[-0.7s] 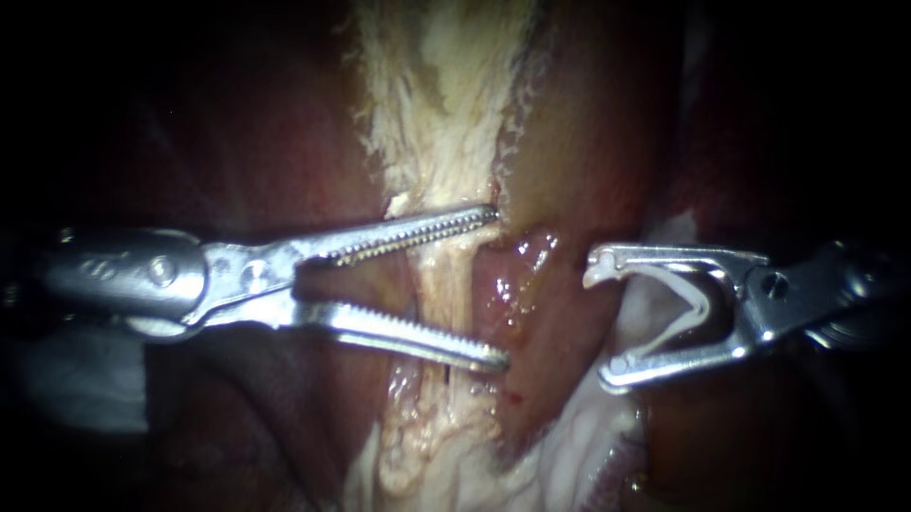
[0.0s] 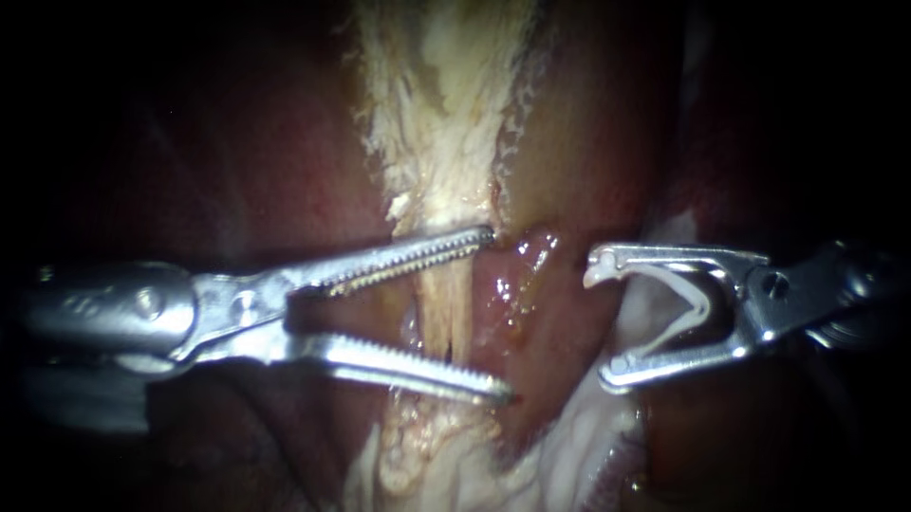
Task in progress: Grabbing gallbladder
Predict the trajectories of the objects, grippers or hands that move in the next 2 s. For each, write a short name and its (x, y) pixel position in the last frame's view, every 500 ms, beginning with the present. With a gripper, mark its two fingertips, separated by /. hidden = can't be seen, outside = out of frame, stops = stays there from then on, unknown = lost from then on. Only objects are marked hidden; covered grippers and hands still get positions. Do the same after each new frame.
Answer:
left gripper: (492, 233)/(514, 393) (372, 247)/(403, 398) (392, 196)/(431, 330) (411, 154)/(455, 271) (423, 149)/(464, 250)

